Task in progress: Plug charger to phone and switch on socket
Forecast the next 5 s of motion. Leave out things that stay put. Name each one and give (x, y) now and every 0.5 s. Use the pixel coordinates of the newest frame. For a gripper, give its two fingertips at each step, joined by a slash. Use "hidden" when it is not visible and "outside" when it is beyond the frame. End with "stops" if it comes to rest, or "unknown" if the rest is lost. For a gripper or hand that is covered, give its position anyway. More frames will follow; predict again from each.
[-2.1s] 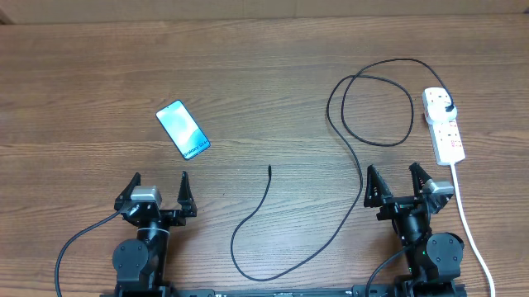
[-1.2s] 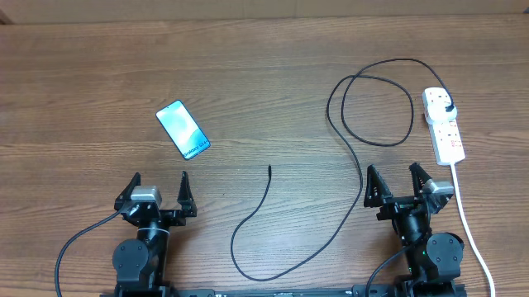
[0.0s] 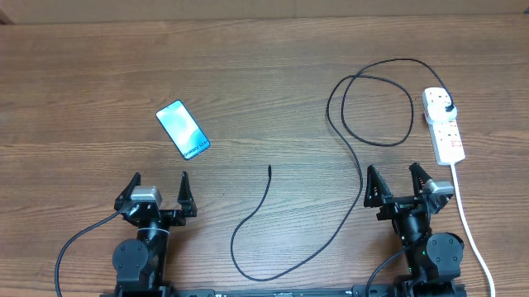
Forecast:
robot's left gripper: (140, 175)/(184, 174) (140, 175)/(184, 174) (141, 176)/(184, 174) (135, 190)/(179, 186) (120, 186)/(168, 179) (122, 157)/(170, 148) (126, 139)/(173, 131) (151, 144)/(193, 134) (148, 133)/(189, 115) (158, 136)/(194, 119) (161, 141)/(195, 123)

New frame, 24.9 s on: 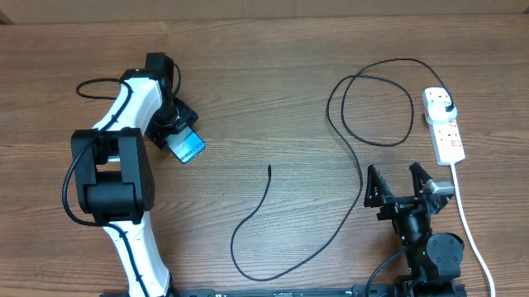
blue-screen smartphone: (177, 134) (177, 132) (182, 123) (191, 110) (200, 97) (212, 98) (224, 100) (234, 101) (236, 103) (243, 105) (243, 105)
robot's left gripper: (167, 146)/(187, 128) (168, 144)/(188, 127) (167, 140)/(188, 123) (174, 126)/(193, 107) (196, 106)/(212, 84) (224, 101)/(232, 73) (230, 111)/(236, 81) (233, 115)/(238, 83) (237, 115)/(241, 82) (241, 116)/(247, 84) (241, 116)/(247, 84)

